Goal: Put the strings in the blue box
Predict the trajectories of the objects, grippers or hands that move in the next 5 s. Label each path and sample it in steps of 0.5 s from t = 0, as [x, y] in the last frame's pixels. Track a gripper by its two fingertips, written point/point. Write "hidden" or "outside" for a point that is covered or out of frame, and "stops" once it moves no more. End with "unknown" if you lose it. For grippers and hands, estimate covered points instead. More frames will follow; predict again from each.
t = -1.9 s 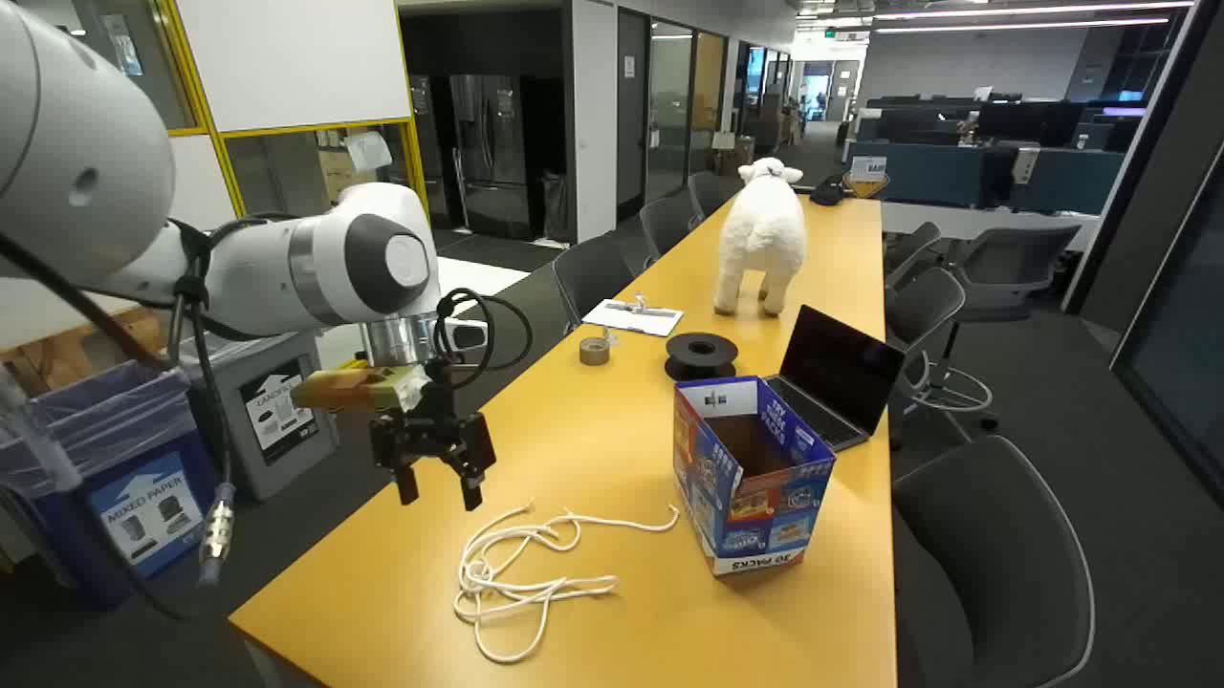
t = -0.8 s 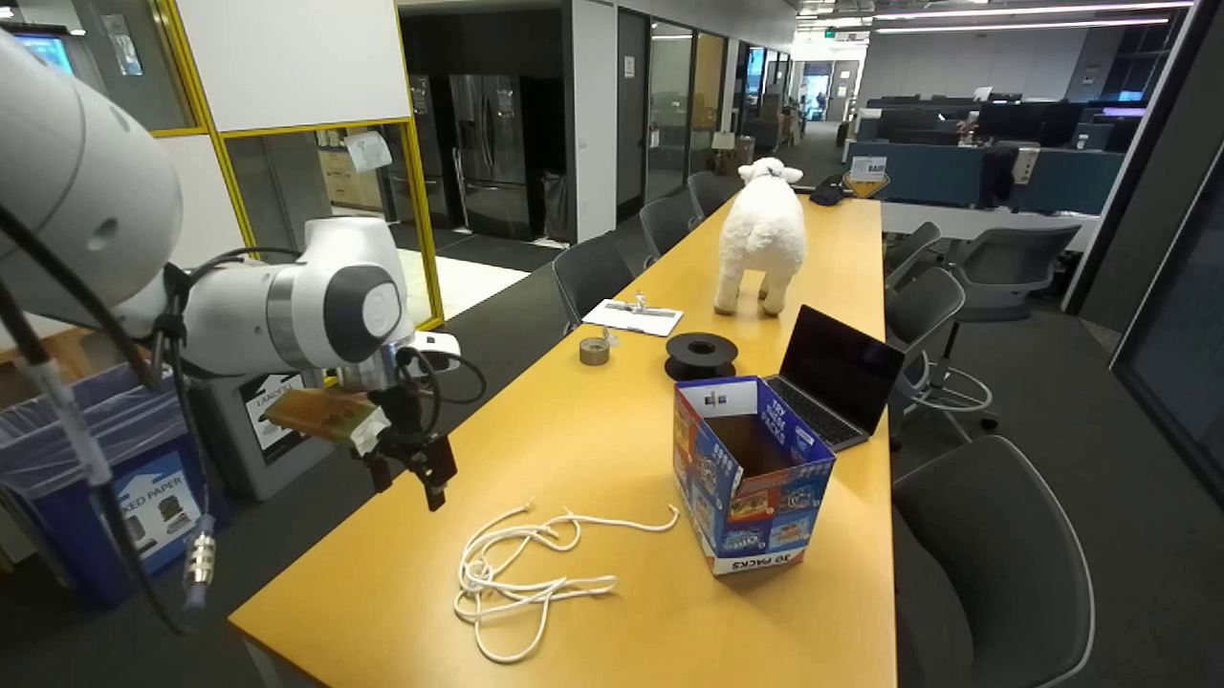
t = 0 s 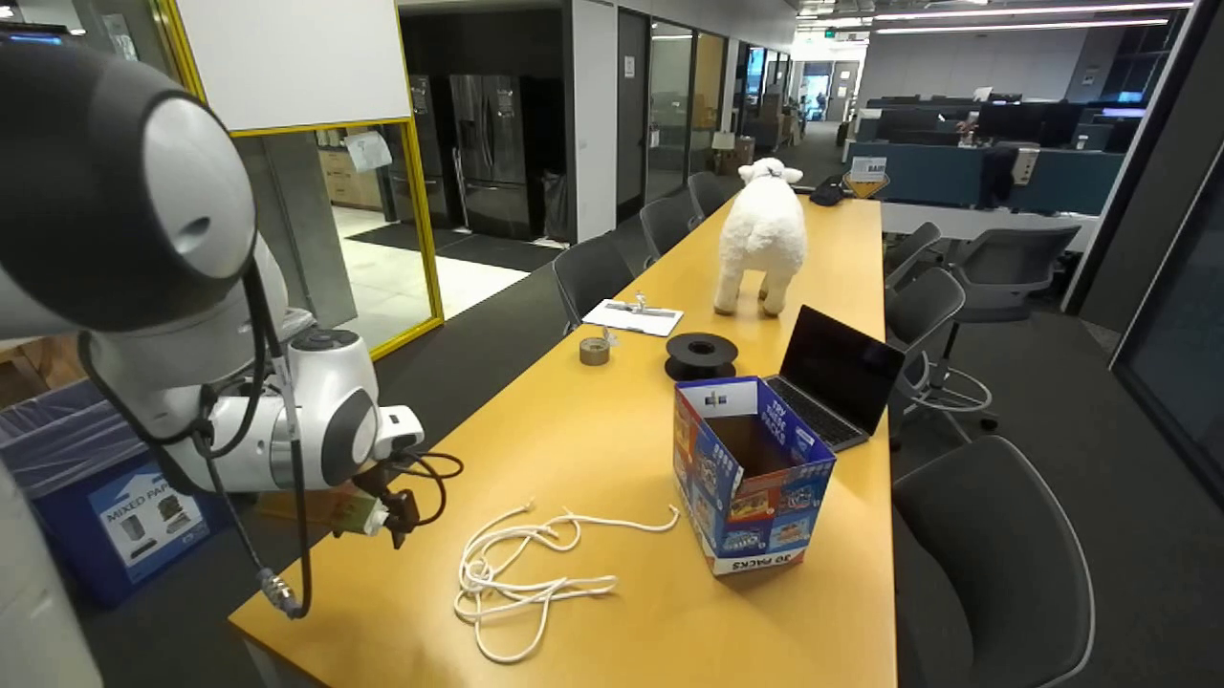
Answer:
white string: [534, 575] [534, 575] [534, 575] [534, 575] [534, 575] [534, 575] [535, 575] [538, 574] [561, 553] [600, 475] [644, 377]
gripper: [398, 541]/[343, 532] [439, 554]/[383, 552] [485, 548]/[430, 548] [497, 571]/[443, 573] [510, 577]/[456, 584] [513, 573]/[460, 581] [511, 572]/[470, 579] [498, 571]/[486, 573] [522, 546]/[516, 547] [580, 407]/[575, 408] [613, 281]/[608, 282]

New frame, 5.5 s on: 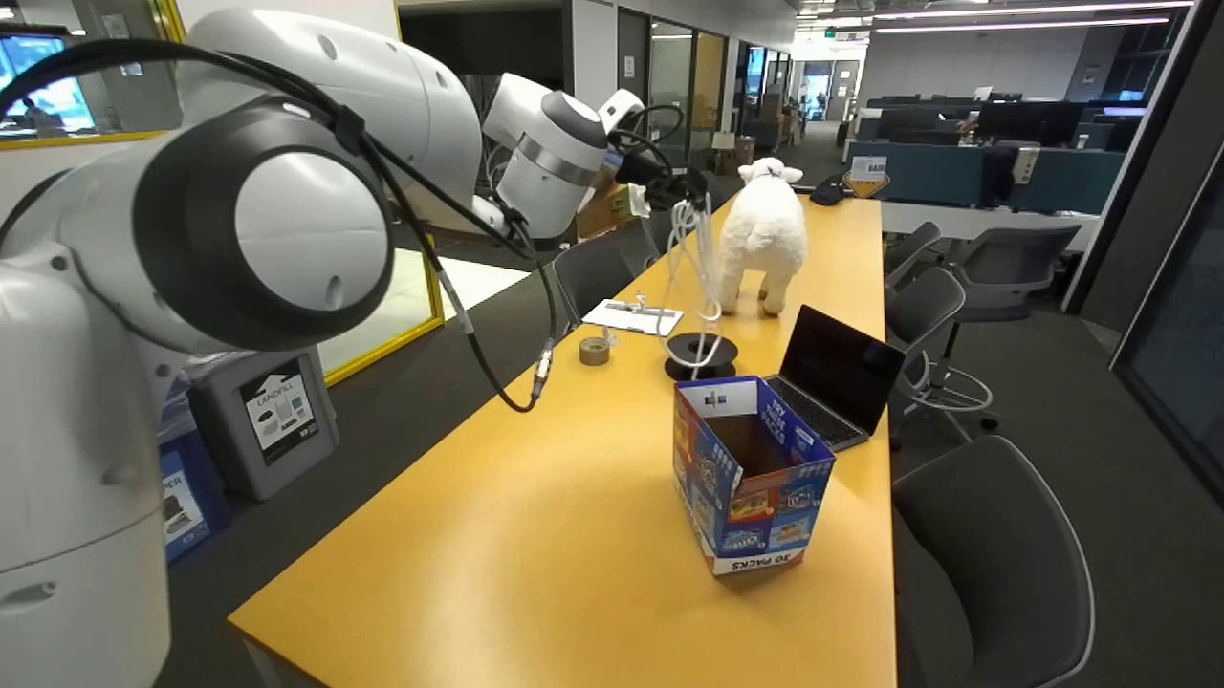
white string: [690, 273] [709, 287] [727, 301] [744, 313] [743, 310] [746, 329] [757, 402] [755, 489] stops
gripper: [707, 203]/[703, 205] [774, 190]/[770, 194] [765, 225]/[762, 228] [770, 234]/[767, 237] [769, 231]/[766, 233] [772, 231]/[769, 232] [780, 230]/[765, 234] [780, 227]/[759, 233] [758, 251]/[728, 254] [718, 283]/[673, 282] [625, 296]/[565, 281]

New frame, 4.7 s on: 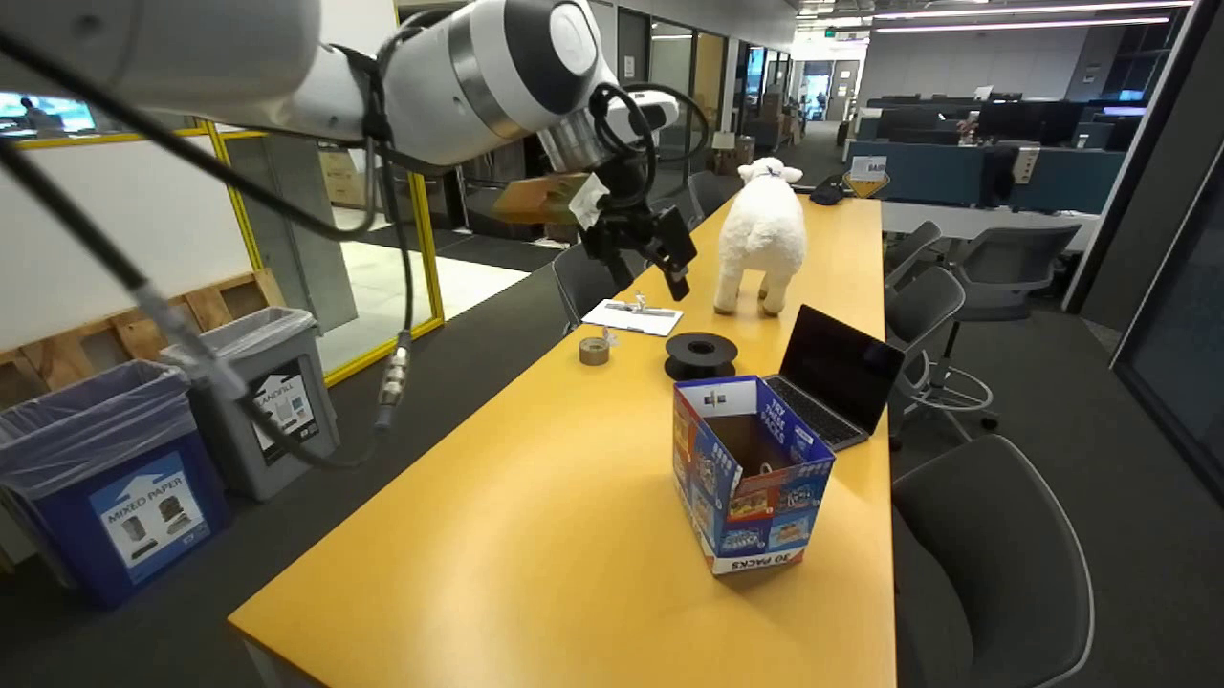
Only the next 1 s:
gripper: [684, 294]/[631, 287] [548, 326]/[480, 304] [418, 403]/[337, 386]

